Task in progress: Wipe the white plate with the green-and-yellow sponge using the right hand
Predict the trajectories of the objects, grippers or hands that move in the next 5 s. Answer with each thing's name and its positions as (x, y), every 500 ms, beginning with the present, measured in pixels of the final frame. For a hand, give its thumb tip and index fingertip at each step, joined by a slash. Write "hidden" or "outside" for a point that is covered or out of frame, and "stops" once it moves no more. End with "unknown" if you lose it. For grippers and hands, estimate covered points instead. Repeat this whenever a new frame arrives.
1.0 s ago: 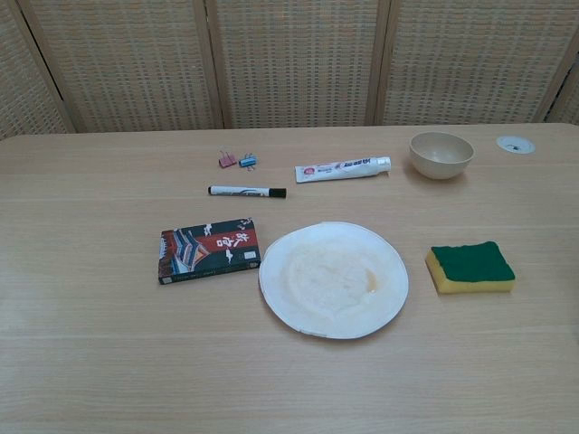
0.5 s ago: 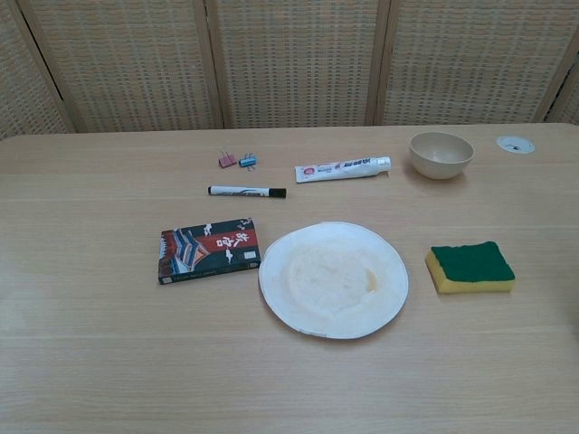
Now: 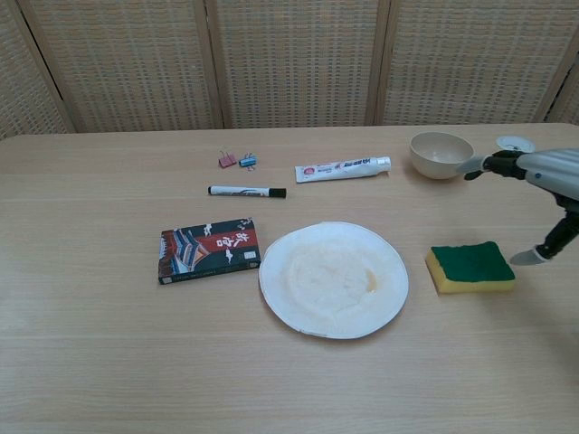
green-and-yellow sponge: (470, 268) (470, 268) (472, 269) (457, 256) (408, 224) (347, 224) (334, 260) (338, 277) (346, 283) (338, 254) (352, 279)
right robot hand: (511, 261)/(456, 170) (466, 288)/(417, 227) (468, 297)/(422, 245) (443, 274)/(415, 236) (389, 234)/(371, 200) (328, 232)/(312, 196) (315, 271)/(299, 238) (320, 286)/(303, 258) (327, 294)/(310, 267) (318, 261)/(304, 235) (333, 293)/(316, 269)

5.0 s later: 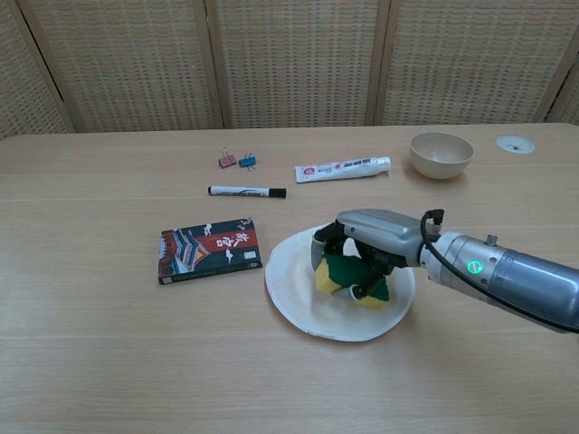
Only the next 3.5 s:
green-and-yellow sponge: (352, 279) (345, 248) (352, 266) (350, 270) (347, 276) (347, 261) (382, 217) (425, 218)
right robot hand: (333, 293)/(316, 269) (326, 257)/(310, 232) (333, 278)/(317, 254) (331, 280)/(315, 256) (326, 285)/(311, 261) (327, 271)/(312, 247) (362, 227)/(347, 205) (417, 235)/(378, 189)

